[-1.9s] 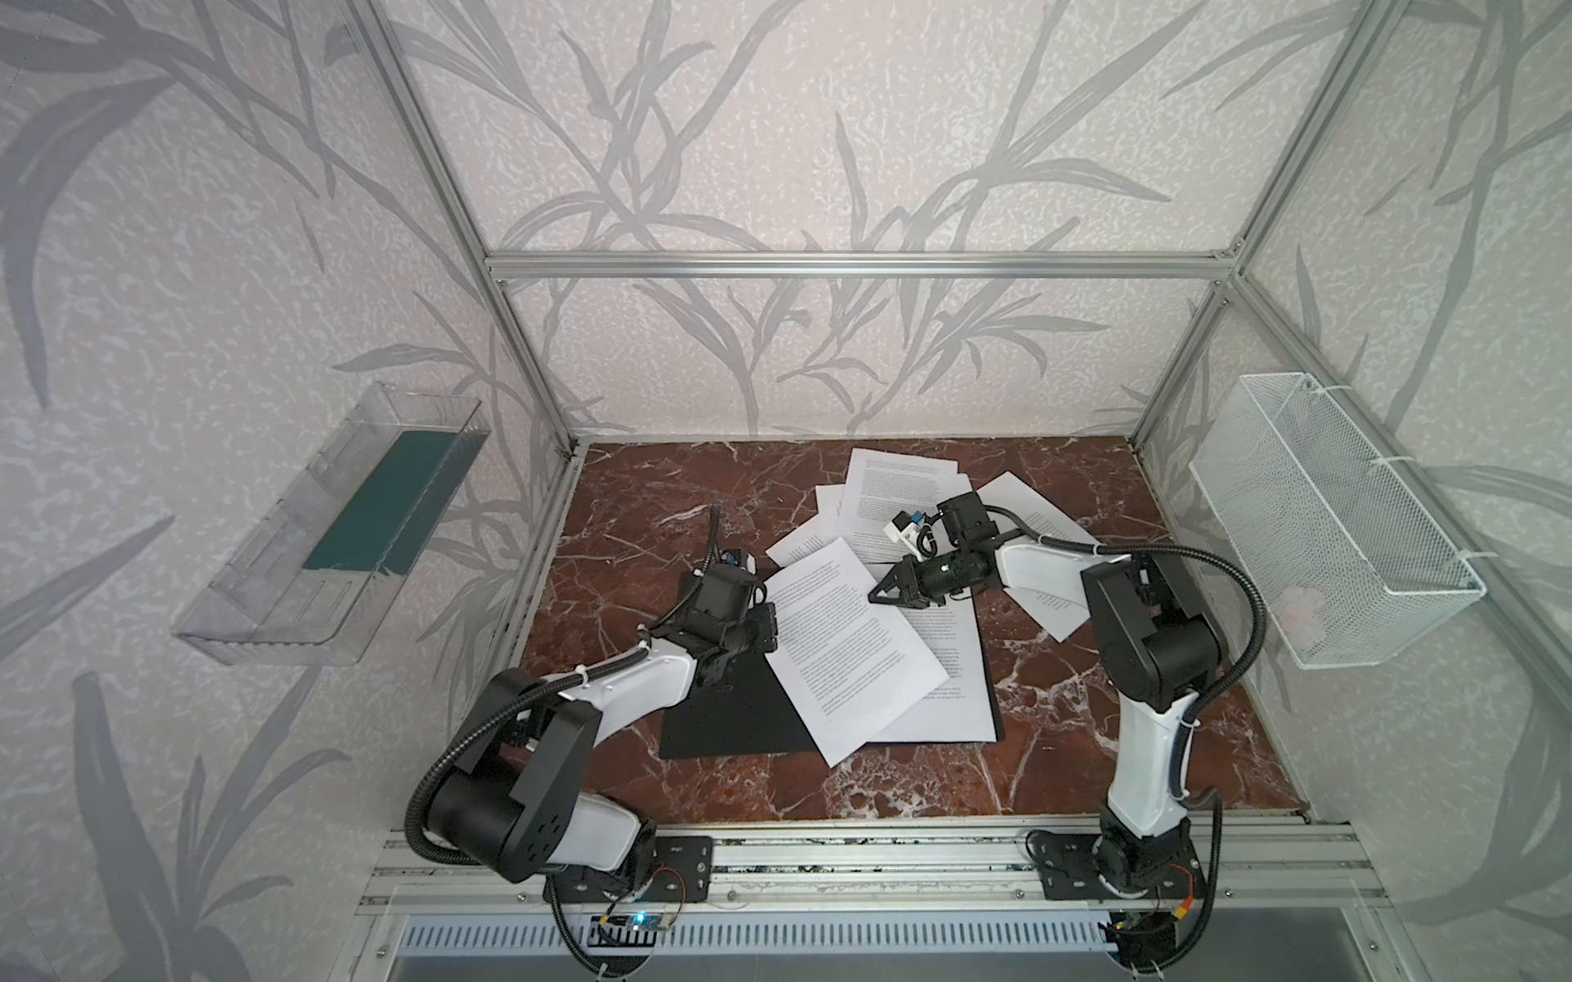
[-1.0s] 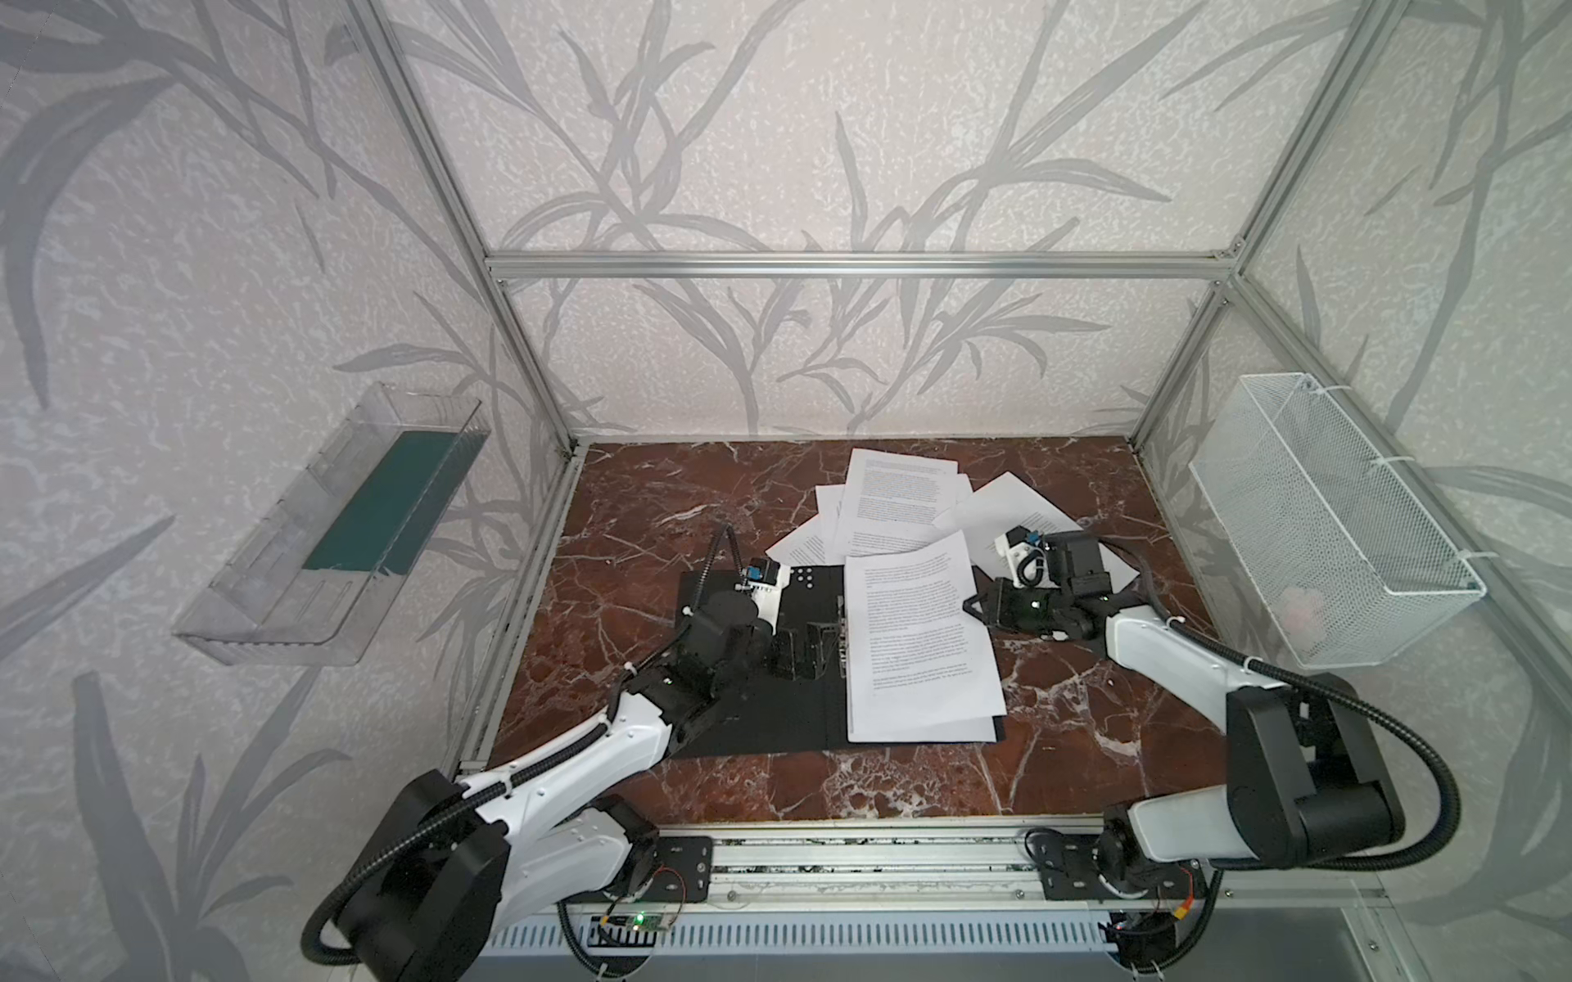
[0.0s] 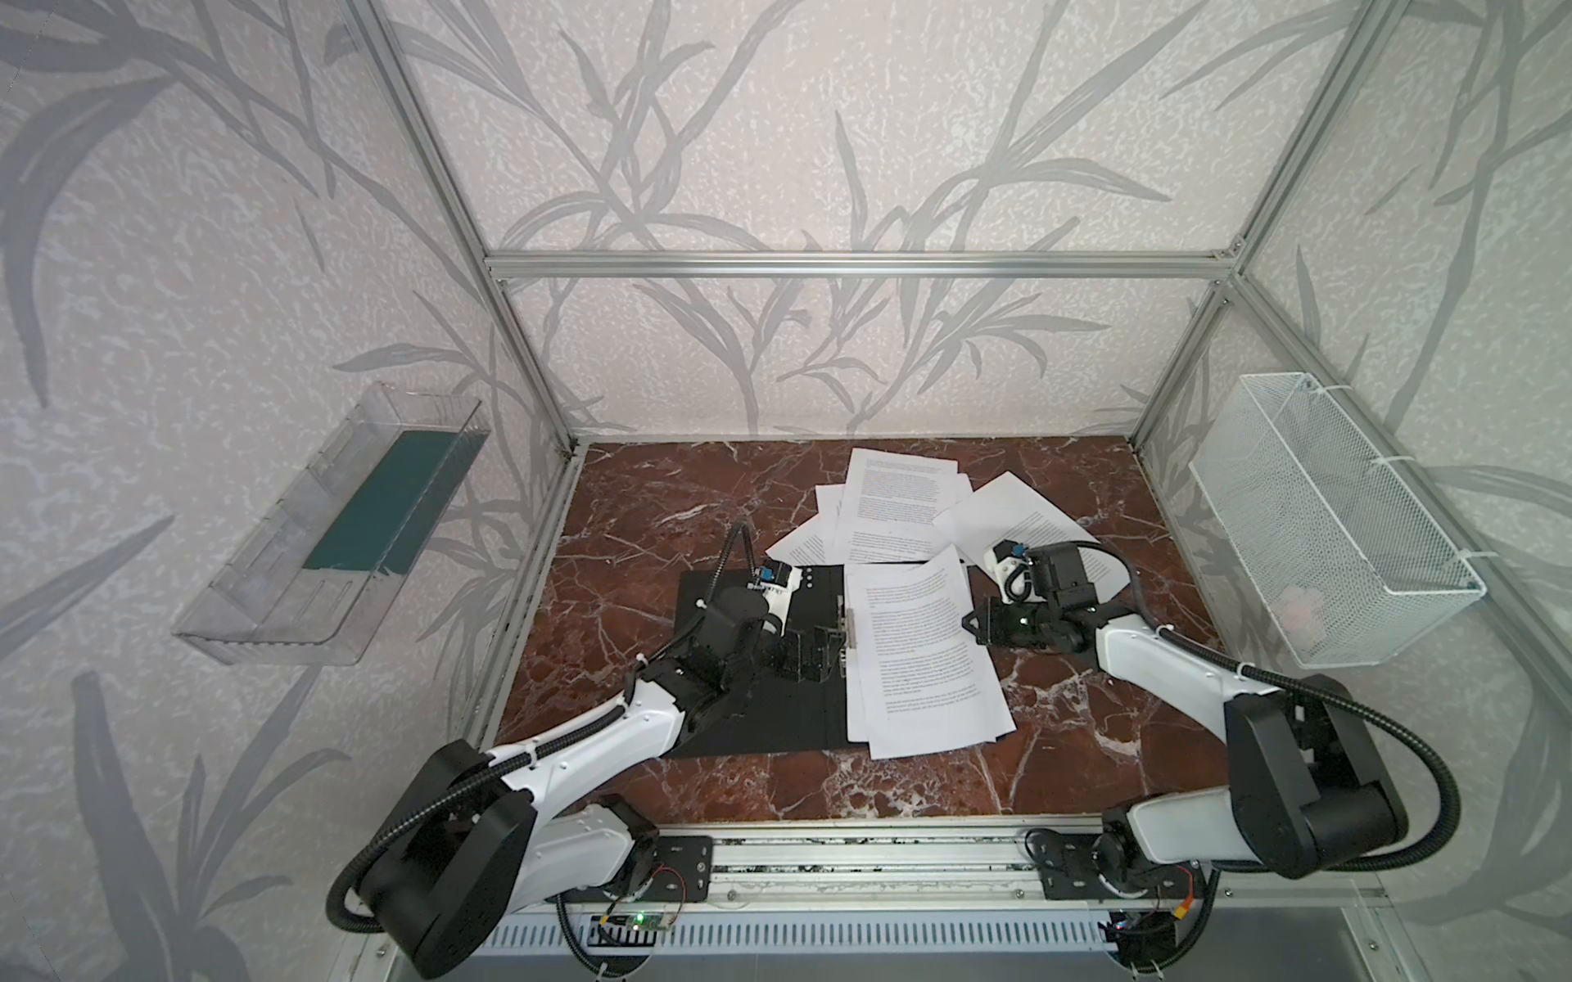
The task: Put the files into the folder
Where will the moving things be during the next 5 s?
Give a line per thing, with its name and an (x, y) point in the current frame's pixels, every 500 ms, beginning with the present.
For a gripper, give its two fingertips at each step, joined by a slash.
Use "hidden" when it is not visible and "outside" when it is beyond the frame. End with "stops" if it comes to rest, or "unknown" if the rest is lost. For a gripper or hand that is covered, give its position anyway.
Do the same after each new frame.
printed paper sheet: (1039, 552) (1039, 552) (1039, 552) (1039, 552) (1039, 552) (1039, 552) (1039, 552) (1039, 552) (1039, 552) (1002, 525) (982, 510)
robot's right gripper: (963, 623)/(965, 623) (967, 622)/(969, 622) (958, 621)/(960, 622) (951, 623)/(953, 624) (951, 623)/(953, 624) (948, 623)/(956, 624) (943, 624)/(970, 628) (992, 585)/(1042, 607) (1065, 571)/(1106, 615) (1043, 527)/(1076, 565) (1006, 519)/(1042, 549)

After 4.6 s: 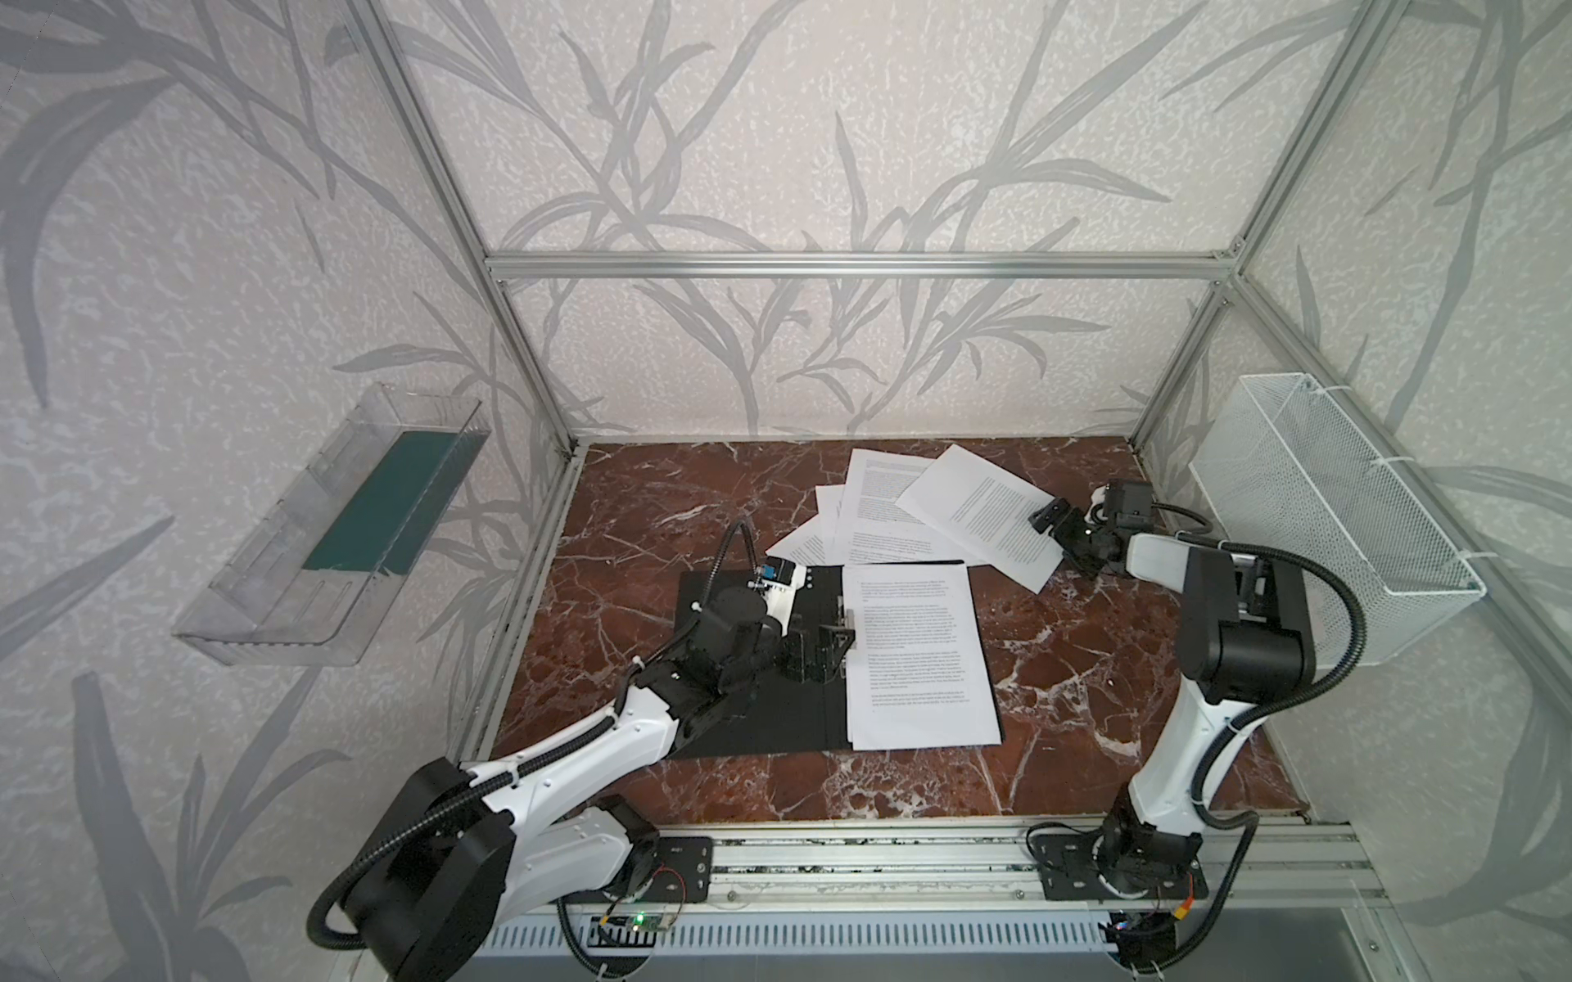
printed paper sheet: (990, 516) (980, 508) (975, 506) (955, 491) (951, 489) (942, 482) (934, 476) (930, 472) stops
robot's right gripper: (1030, 517)/(1063, 551) (1007, 534)/(1042, 567) (992, 530)/(1023, 567) (979, 509)/(1007, 544) (944, 503)/(972, 542) (935, 506)/(959, 553) (939, 492)/(959, 538) (943, 466)/(957, 509) (941, 470)/(956, 503) stops

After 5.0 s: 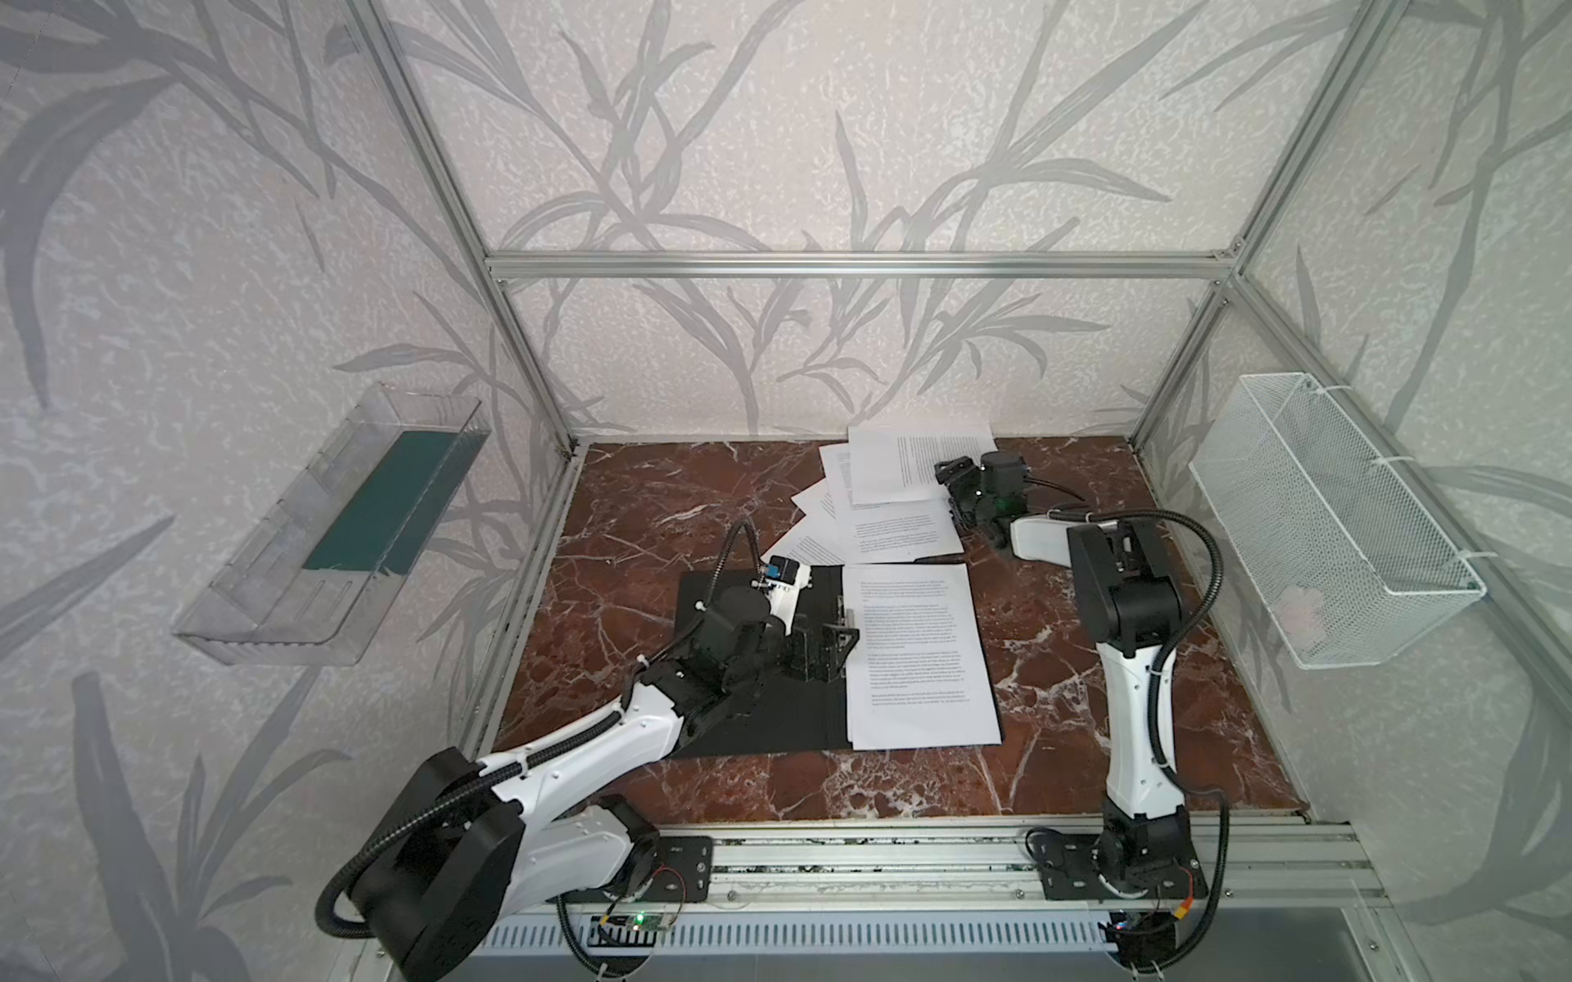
printed paper sheet: (924, 462) (921, 454) (909, 456) (901, 460) (899, 464) (899, 466) (899, 465) (897, 462) (887, 450) (885, 458) (889, 466)
robot's left gripper: (809, 620)/(858, 635) (809, 620)/(858, 636) (809, 623)/(858, 638) (809, 623)/(858, 638) (809, 623)/(859, 638) (809, 623)/(859, 638) (810, 623)/(859, 639) (810, 622)/(859, 638) (809, 622)/(859, 637) (806, 619)/(856, 633) (792, 582)/(846, 583)
robot's right gripper: (938, 464)/(953, 497) (928, 442)/(941, 471) (918, 448)/(934, 479) (925, 453)/(938, 486) (937, 459)/(945, 482) (945, 481)/(957, 507) (940, 477)/(954, 506) (934, 477)/(947, 507) (927, 457)/(935, 484) (926, 457)/(940, 482) (894, 452)/(922, 467)

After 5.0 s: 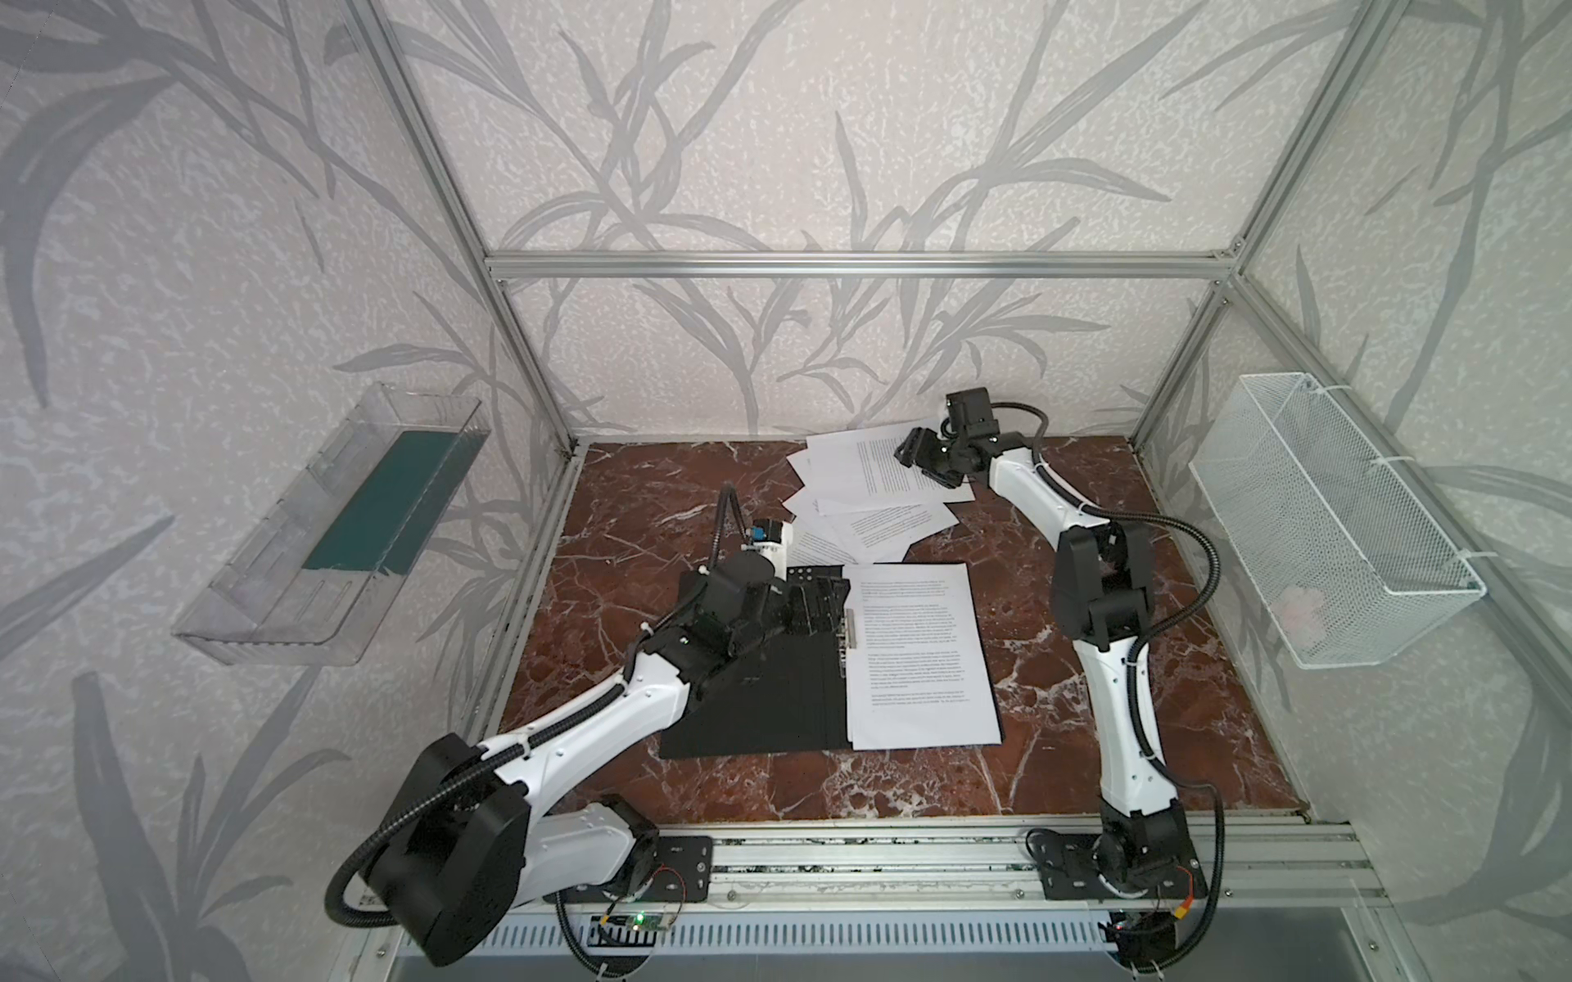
printed paper sheet: (921, 653) (921, 653) (921, 653) (928, 685) stops
printed paper sheet: (889, 466) (887, 471) (889, 474) (931, 498) (946, 513) (955, 515) (955, 514) (947, 504) (924, 493) stops
printed paper sheet: (872, 491) (872, 493) (877, 496) (911, 511) stops
white paper sheet: (867, 508) (867, 508) (872, 511) (909, 523) stops
robot's left gripper: (792, 582)/(846, 583) (778, 568)/(825, 554) (788, 553)/(835, 539) (837, 536)/(880, 520) (883, 505)/(923, 491) (896, 538)/(936, 525) (893, 539)/(933, 527) (894, 540)/(934, 529) (894, 540)/(934, 529) (896, 541)/(933, 527) (888, 513)/(926, 498)
robot's right gripper: (894, 452)/(922, 467) (827, 470)/(856, 476) (843, 493)/(870, 502) (880, 514)/(907, 527) (970, 513)/(1004, 543) (999, 521)/(1033, 556) (1002, 528)/(1042, 560) (970, 507)/(1001, 542) (946, 487)/(963, 524) (935, 476)/(964, 510) (930, 491)/(966, 522)

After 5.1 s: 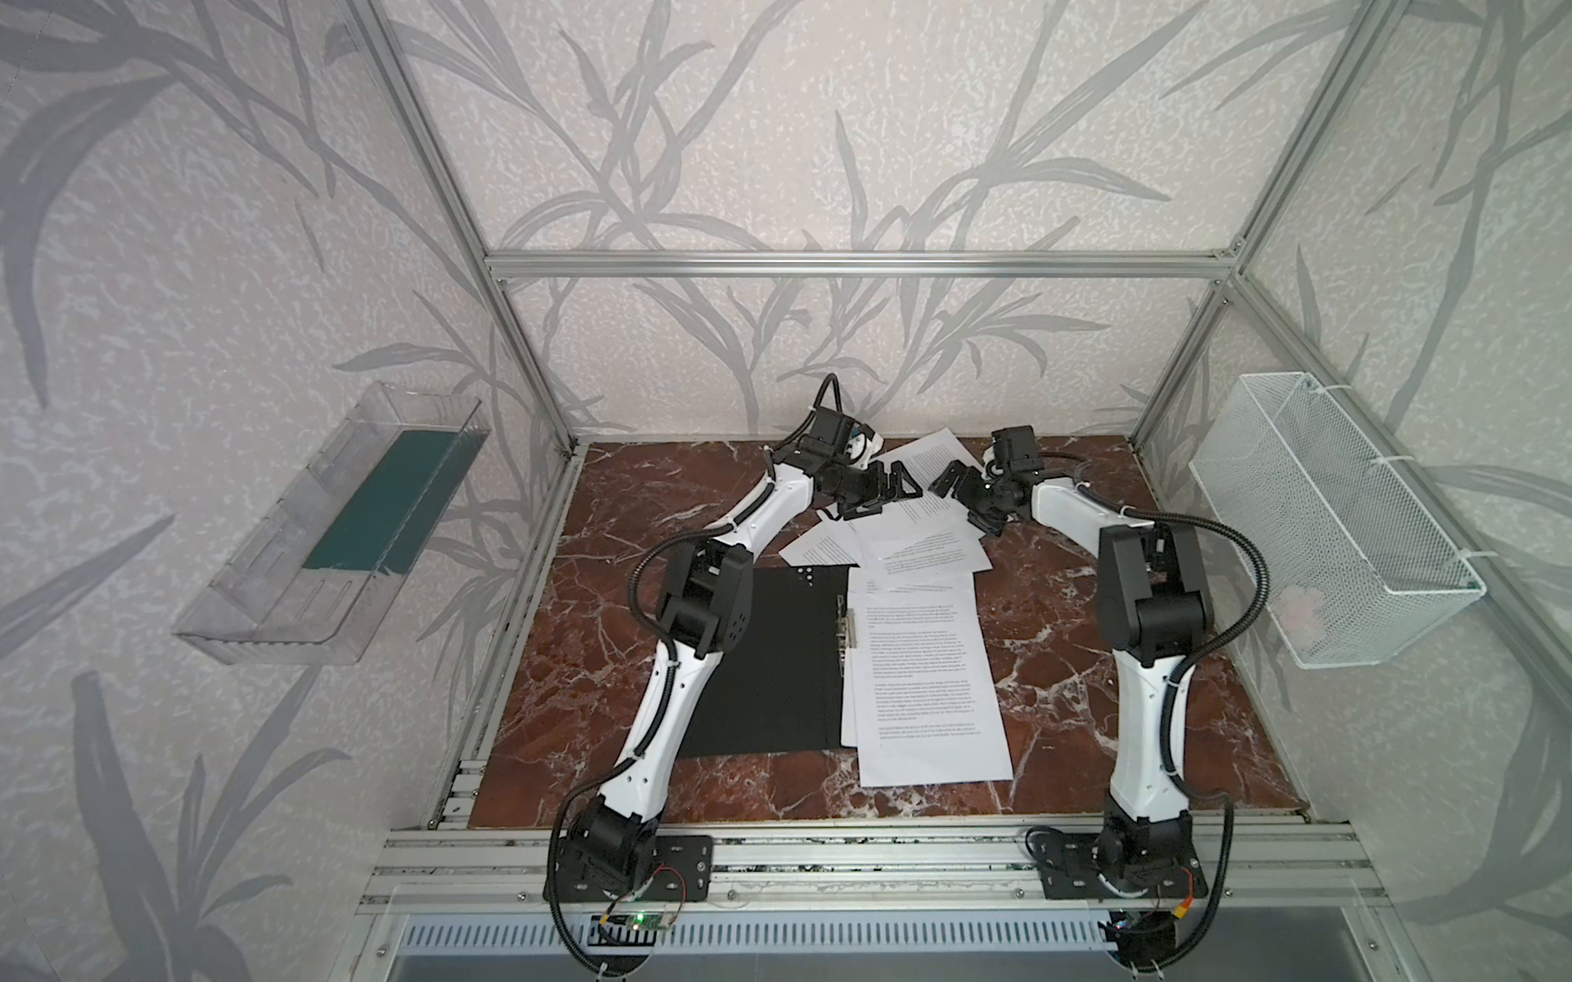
printed paper sheet: (921, 493) (921, 493) (914, 489) (903, 478) (898, 477) (895, 478) (896, 485) (893, 498) (908, 561) (934, 656) (936, 660)
robot's left gripper: (886, 508)/(924, 493) (879, 525)/(918, 512) (878, 528)/(918, 517) (879, 529)/(918, 518) (881, 529)/(919, 518) (884, 530)/(921, 517) (892, 489)/(927, 466) (806, 531)/(849, 524) (723, 616)/(779, 626) (729, 645)/(786, 655) (731, 649)/(788, 658)
robot's right gripper: (930, 487)/(968, 517) (936, 493)/(977, 520) (927, 481)/(965, 510) (907, 467)/(935, 496) (894, 465)/(916, 492) (903, 483)/(909, 492) (912, 478)/(913, 479) (917, 442)/(919, 443) (932, 571)/(934, 571) (976, 667)/(978, 668) (976, 664)/(979, 664)

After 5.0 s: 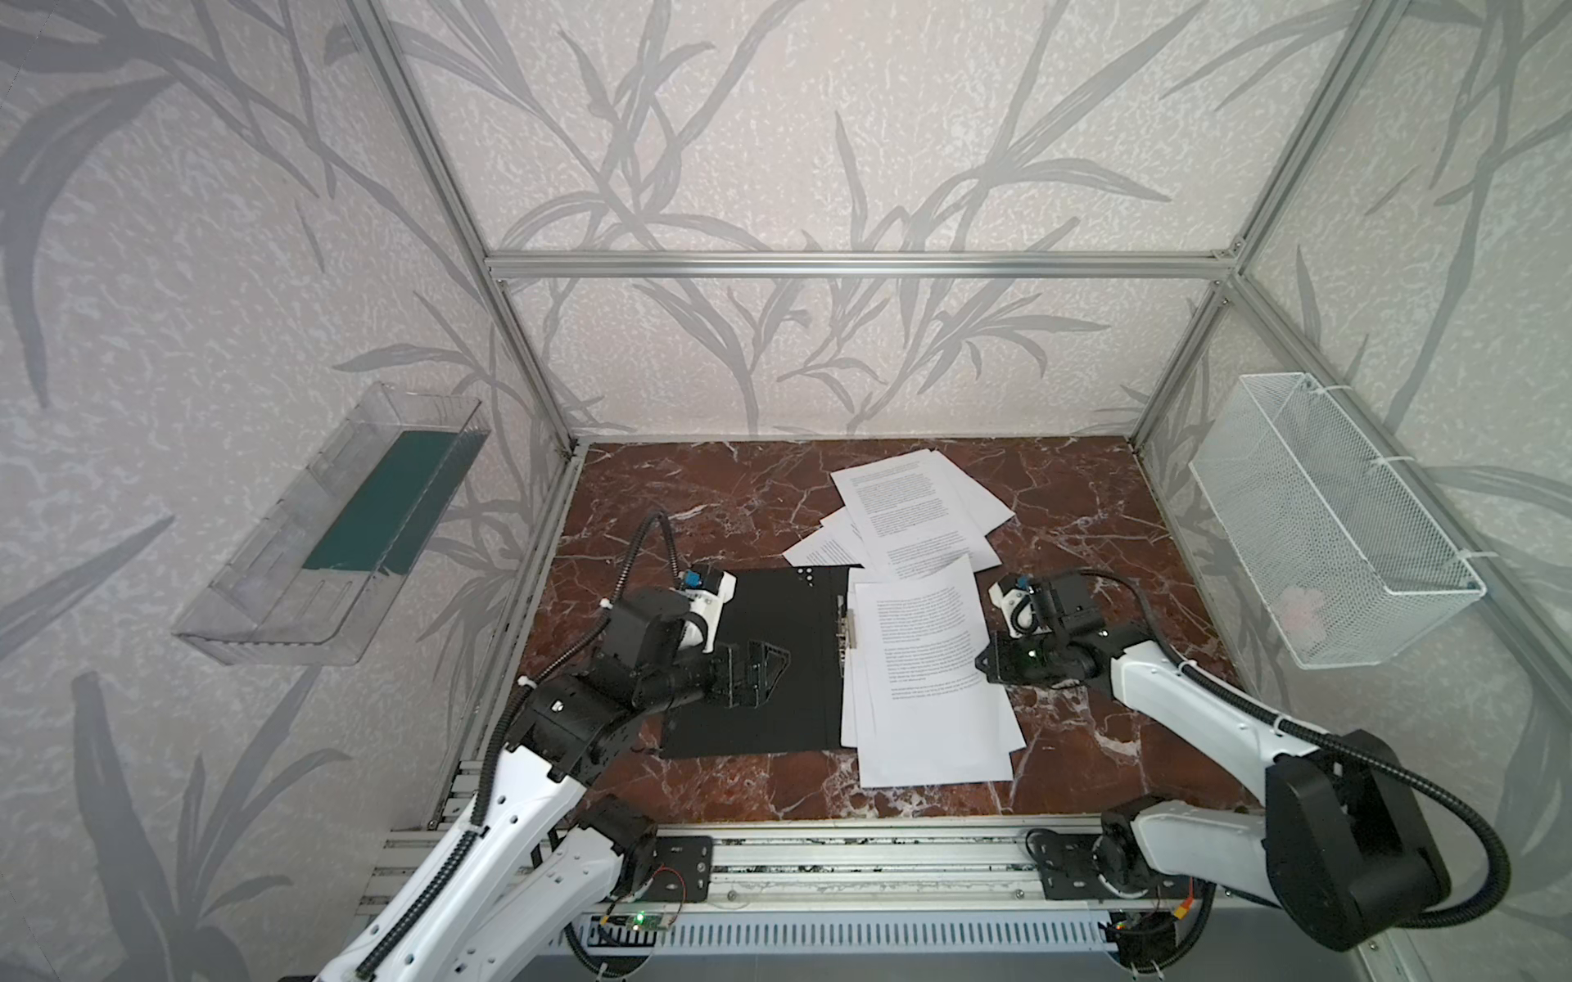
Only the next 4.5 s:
printed paper sheet: (916, 520) (916, 520) (916, 520) (916, 520) (916, 520) (915, 519) (893, 513) (842, 500) (801, 499) (798, 501)
white paper sheet: (916, 516) (916, 516) (916, 516) (916, 516) (916, 516) (915, 515) (900, 510) (866, 501) (840, 502) (838, 503)
robot's right gripper: (976, 664)/(979, 664) (967, 661)/(969, 661) (960, 658)/(965, 659) (951, 659)/(959, 661) (946, 653)/(985, 659) (956, 587)/(1001, 615) (933, 534)/(973, 564) (899, 479)/(929, 513) (858, 460)/(892, 489) (928, 549)/(977, 565)

